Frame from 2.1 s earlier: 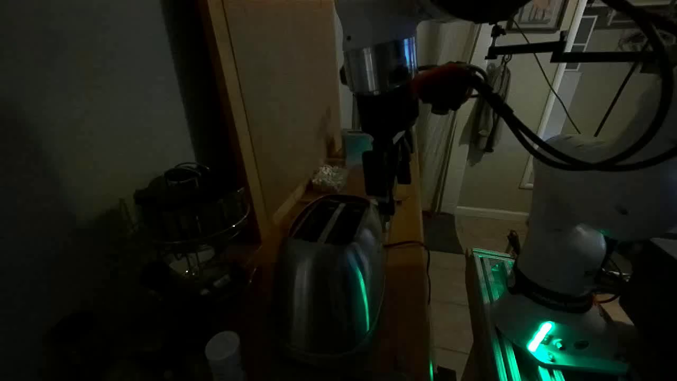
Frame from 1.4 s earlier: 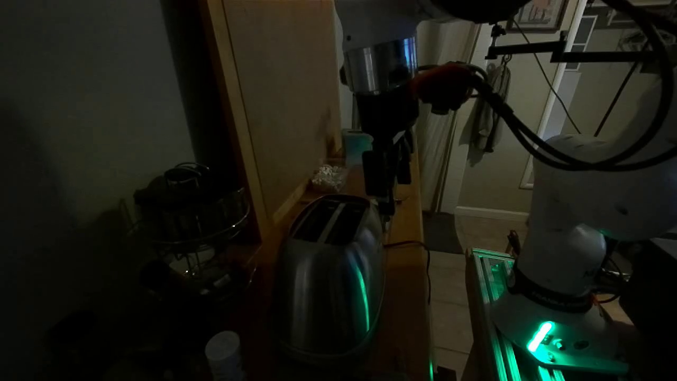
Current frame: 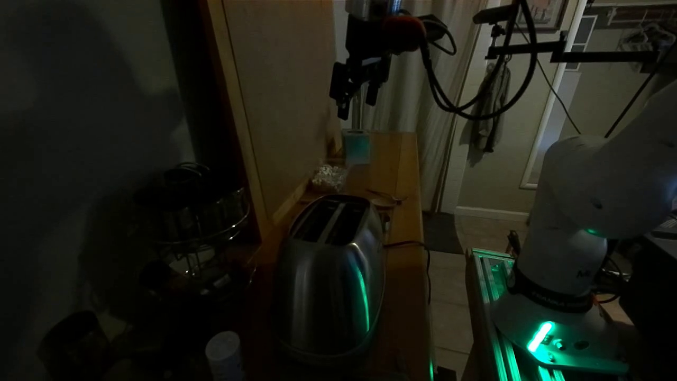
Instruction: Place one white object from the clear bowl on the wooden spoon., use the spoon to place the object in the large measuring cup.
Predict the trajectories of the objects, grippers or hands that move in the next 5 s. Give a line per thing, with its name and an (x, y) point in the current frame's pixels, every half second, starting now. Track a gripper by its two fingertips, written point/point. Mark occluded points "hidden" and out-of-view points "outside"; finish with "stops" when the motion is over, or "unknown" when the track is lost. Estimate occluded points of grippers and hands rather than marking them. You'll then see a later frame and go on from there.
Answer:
gripper: (369, 103)/(343, 116) (365, 99)/(343, 108) (360, 102)/(342, 112) (356, 109)/(344, 120) (362, 127)/(357, 138) (357, 128)/(352, 139) (341, 135)/(338, 143) (341, 136)/(337, 144) (345, 150)/(339, 160) (343, 163)/(337, 172) (337, 171)/(331, 178)

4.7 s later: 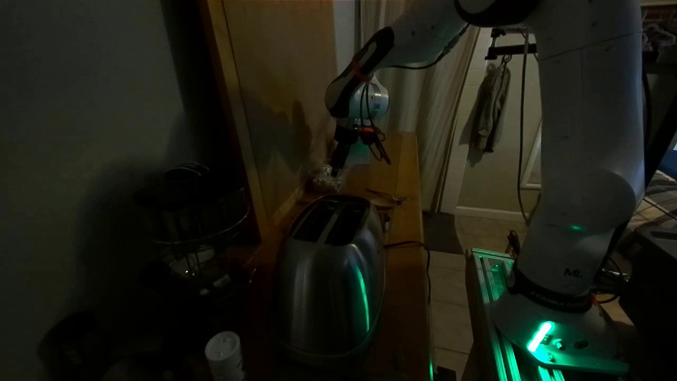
clear bowl of white pieces: (327, 179) (324, 182) (326, 180) (327, 180) (327, 179) (328, 178) (329, 177) (332, 177) (334, 176) (342, 177) (345, 177)
gripper: (340, 168)/(334, 175) (335, 172)/(328, 179) (329, 174)/(327, 176) (328, 172)/(328, 173) (333, 171)/(328, 176) (331, 173)/(329, 175) (331, 173)/(330, 174) (329, 166)/(328, 167) (344, 165)/(344, 166) (350, 167)/(350, 168) (349, 160)/(348, 161)

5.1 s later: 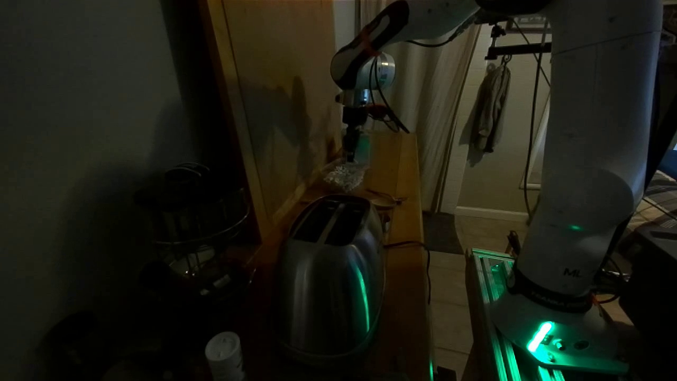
small white piece: (354, 162) (377, 174) (381, 179) (383, 185) (384, 193) (385, 196) (387, 198) (384, 203) stops
gripper: (352, 161)/(351, 161) (374, 175)/(373, 175) (378, 181)/(378, 181) (378, 183)/(378, 183) (380, 195)/(380, 196) (381, 197)/(381, 197) (382, 198)/(382, 198) (382, 198)/(382, 200) (379, 194)/(381, 199) (373, 193)/(378, 200) (361, 193)/(369, 201)

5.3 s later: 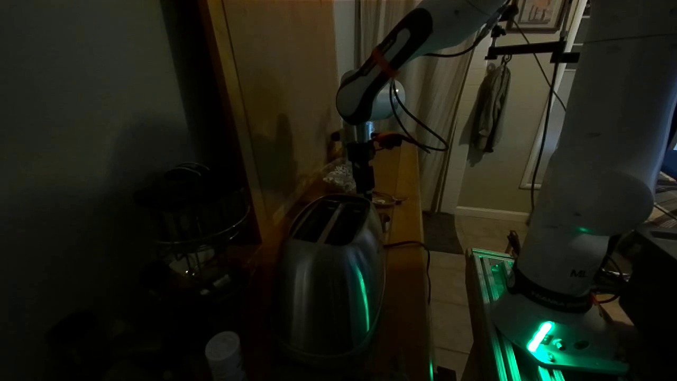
small white piece: (382, 202) (382, 202) (382, 202) (382, 202) (382, 202) (382, 201) (381, 199) (381, 196) (383, 189) (382, 185) (382, 181)
gripper: (361, 193)/(368, 201) (354, 197)/(364, 204) (344, 190)/(354, 197) (339, 193)/(345, 202) (337, 198)/(340, 206) (336, 200)/(338, 205) (337, 202)/(337, 204) (337, 200)/(337, 202) (338, 196)/(339, 198) (336, 193)/(337, 194) (338, 191)/(340, 192)

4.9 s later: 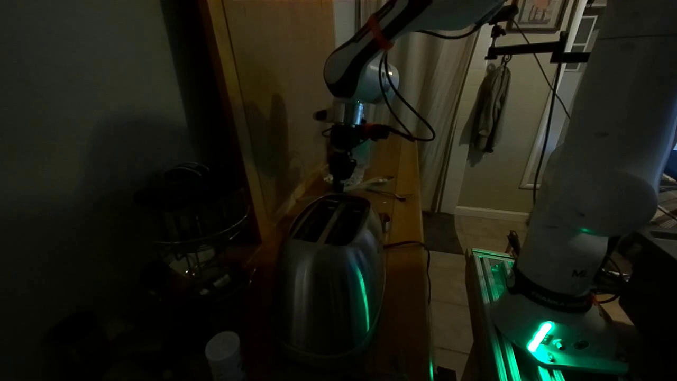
small white piece: (382, 181) (381, 182) (377, 187) (374, 190) (377, 194) (381, 198) stops
wooden spoon: (346, 190) (343, 189) (337, 188) (334, 190) (329, 191) (323, 192) (318, 193) (314, 193) (310, 192) (303, 183) (303, 179)
gripper: (338, 191)/(340, 192) (336, 190)/(339, 191) (329, 189)/(332, 189) (327, 191)/(330, 191) (316, 194)/(320, 194) (308, 191)/(313, 192) (306, 189)/(311, 190) (301, 186)/(306, 188) (296, 183)/(301, 185) (294, 174)/(299, 175) (293, 169)/(298, 171)

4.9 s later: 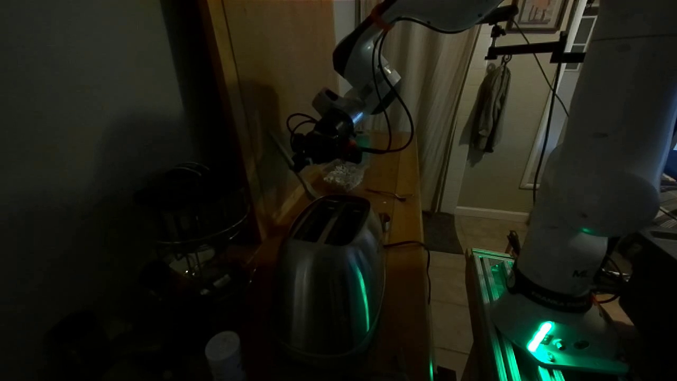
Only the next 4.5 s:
wooden spoon: (303, 180) (304, 174) (305, 169) (306, 164) (307, 158) (307, 154) (308, 150) (308, 148) (306, 151) (304, 152)
gripper: (294, 170)/(298, 171) (297, 165)/(302, 167) (298, 161)/(303, 162) (301, 156)/(306, 157) (300, 150)/(305, 150) (301, 146)/(306, 146) (304, 140)/(309, 141) (303, 138)/(307, 138) (301, 141)/(305, 142) (294, 146)/(299, 146)

